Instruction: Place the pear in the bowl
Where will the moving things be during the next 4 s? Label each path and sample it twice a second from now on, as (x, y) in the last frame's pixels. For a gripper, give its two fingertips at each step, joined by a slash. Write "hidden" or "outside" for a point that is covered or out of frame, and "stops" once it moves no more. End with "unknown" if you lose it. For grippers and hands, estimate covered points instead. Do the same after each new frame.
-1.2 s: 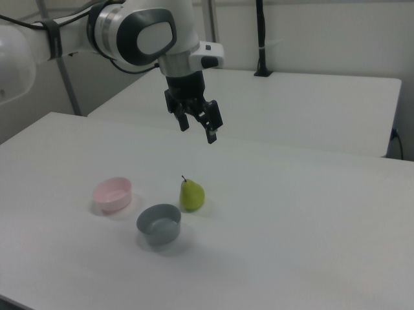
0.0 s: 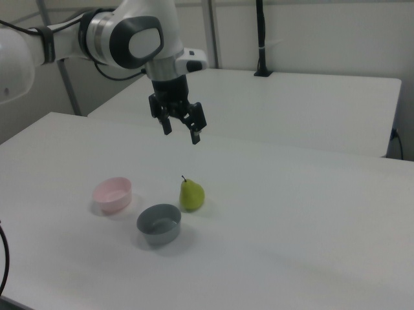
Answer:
green pear: (191, 195) (191, 195) (192, 195) (193, 195) (192, 191) (179, 163) (134, 159) (113, 168) (114, 183)
gripper: (196, 142)/(170, 134) (193, 162)/(168, 156) (201, 182)/(175, 179) (205, 195)/(179, 193) (202, 195)/(185, 194) (194, 165)/(176, 164) (137, 155)/(120, 156) (119, 175)/(102, 177) (124, 176)/(99, 179)

